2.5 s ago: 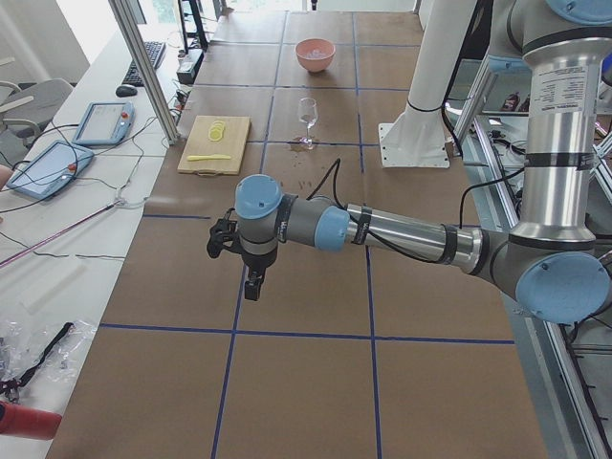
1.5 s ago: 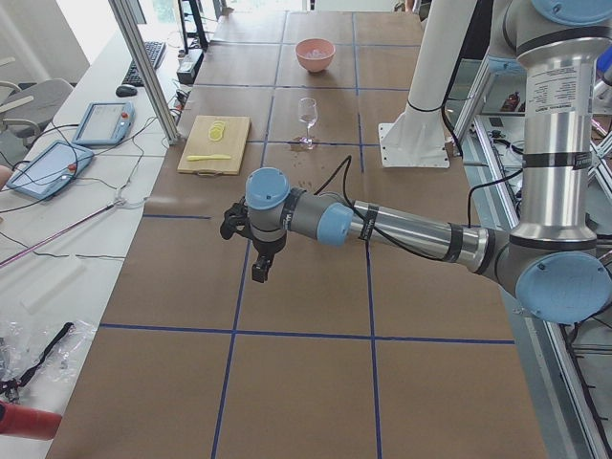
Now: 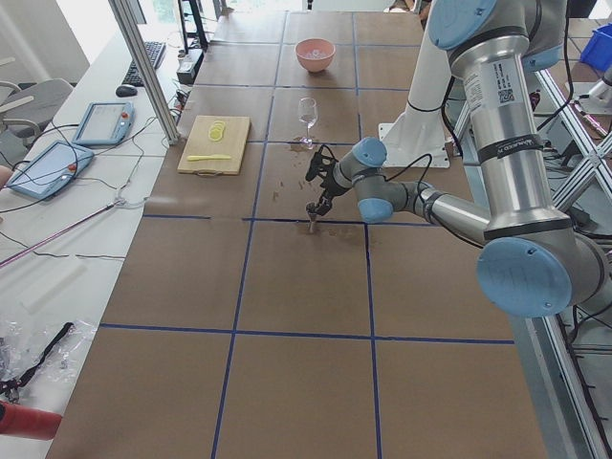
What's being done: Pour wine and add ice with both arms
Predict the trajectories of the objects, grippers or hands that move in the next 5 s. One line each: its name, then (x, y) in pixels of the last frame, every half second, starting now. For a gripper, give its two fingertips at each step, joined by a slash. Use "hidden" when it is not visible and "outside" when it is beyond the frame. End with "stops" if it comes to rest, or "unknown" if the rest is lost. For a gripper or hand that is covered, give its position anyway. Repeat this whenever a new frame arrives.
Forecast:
steel jigger: (313, 217) (313, 217) (313, 217) (313, 217) (313, 217) (313, 217) (312, 217) (311, 217) (309, 210) (303, 186) (304, 157)
robot's left gripper: (314, 211)/(322, 189) (327, 219)/(331, 198) (332, 228)/(334, 208) (324, 229)/(326, 209) (320, 227)/(322, 207) (315, 230)/(316, 212) (308, 229)/(308, 212) (305, 226)/(305, 215) (302, 222)/(302, 217) (293, 187)/(294, 183) (293, 148)/(294, 144)

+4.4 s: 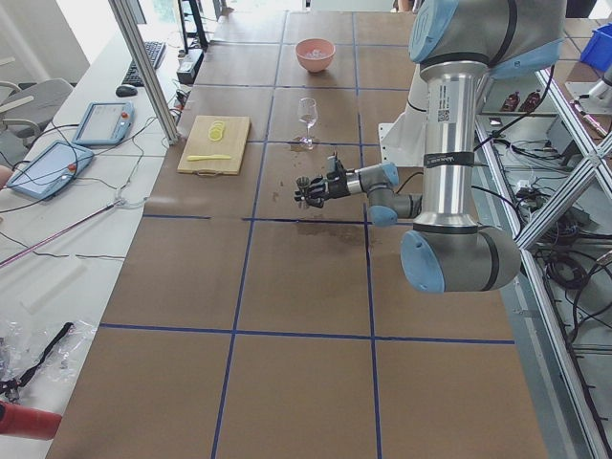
steel jigger: (303, 192) (304, 163) (305, 134) (305, 112) (305, 109) (306, 106) (306, 104) stops
robot's left gripper: (294, 198)/(295, 193) (293, 155)/(294, 151) (295, 125)/(297, 121) (297, 118)/(299, 115) (297, 115)/(299, 113) (298, 112)/(300, 112) (298, 108)/(300, 109) (297, 107)/(299, 108) (296, 106)/(298, 108) stops

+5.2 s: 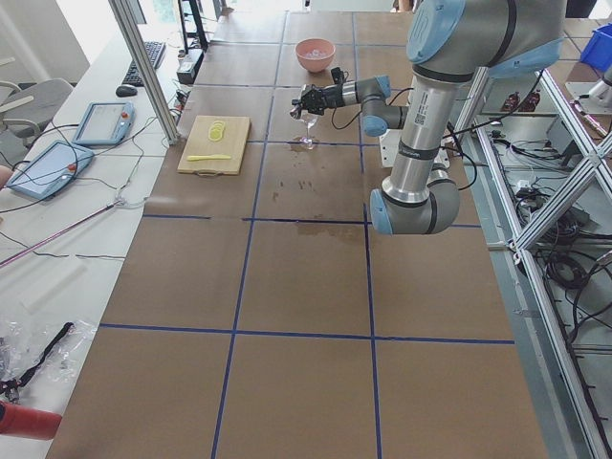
steel jigger: (301, 102) (301, 103) (300, 104) (299, 107) (297, 111) (297, 136) (298, 176) (300, 210) (301, 217) (302, 223) (304, 227)
robot's left gripper: (292, 104)/(294, 108) (290, 105)/(292, 109) (290, 104)/(291, 109) (289, 100)/(290, 103) (286, 109)/(288, 109) (287, 134)/(289, 132) (291, 175)/(292, 171) (291, 221)/(292, 216) (291, 234)/(292, 229) (294, 232)/(295, 227) (297, 231)/(298, 226)

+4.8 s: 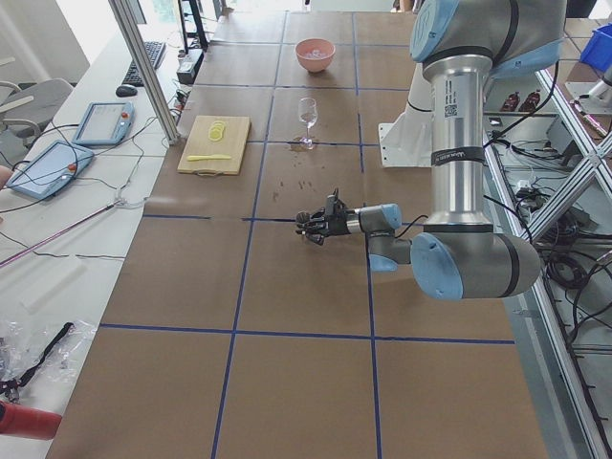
robot's left gripper: (296, 231)/(297, 226) (298, 231)/(299, 227) (299, 232)/(300, 227) (300, 233)/(301, 227) (300, 237)/(304, 222) (306, 242)/(310, 224) (317, 244)/(322, 225) (330, 248)/(336, 229) (311, 255)/(319, 237) (277, 246)/(288, 227) (228, 237)/(243, 216)

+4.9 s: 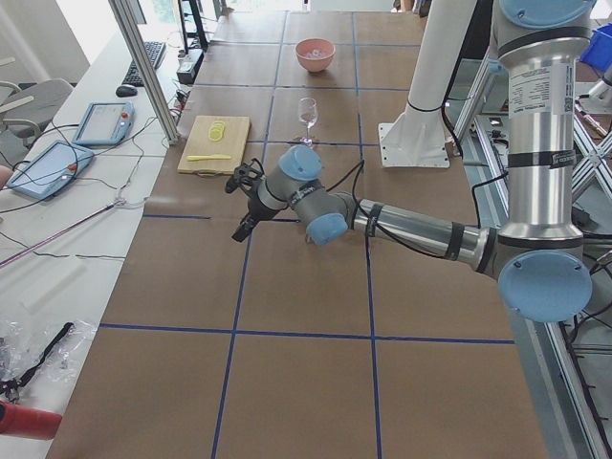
robot's left gripper: (234, 238)/(248, 218) (226, 247)/(240, 219) (246, 257)/(255, 227) (266, 272)/(270, 240) (277, 284)/(278, 252) (273, 301)/(277, 268) stops
robot's right gripper: (306, 6)/outside (305, 5)/outside (304, 5)/outside (304, 5)/outside (305, 7)/(303, 0) (304, 10)/(303, 4) (306, 24)/(307, 18) (311, 44)/(313, 37) (312, 53)/(315, 45) (314, 56)/(317, 48) (315, 57)/(318, 51)

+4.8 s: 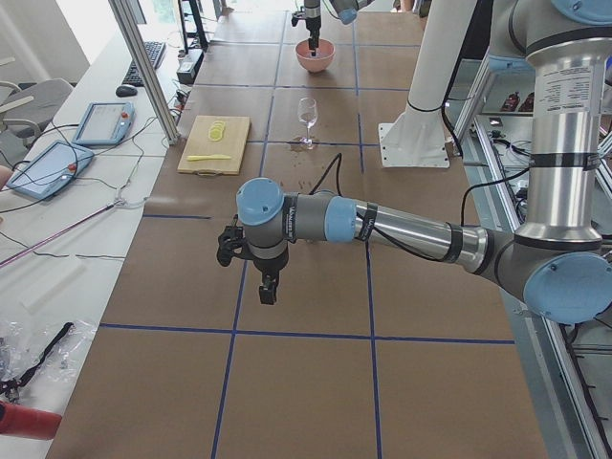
clear ice cube: (314, 54) (313, 53) (311, 57) (307, 71) (304, 85) (305, 92) (306, 101) (307, 109) (308, 118) stops
robot's left gripper: (272, 299)/(279, 266) (272, 298)/(280, 266) (271, 294)/(279, 261) (268, 286)/(278, 254) (266, 283)/(276, 252) (264, 283)/(274, 251) (264, 282)/(274, 251) (264, 283)/(274, 251) (261, 282)/(273, 251) (258, 281)/(270, 250) (255, 278)/(267, 247)
robot's right gripper: (315, 57)/(318, 49) (316, 56)/(317, 54) (312, 49)/(312, 47) (301, 56)/(302, 55) (304, 87)/(306, 86) (304, 95)/(307, 94) (307, 97)/(309, 96) (303, 94)/(311, 92) (291, 74)/(299, 70) (285, 33)/(290, 28) (296, 9)/(296, 2)

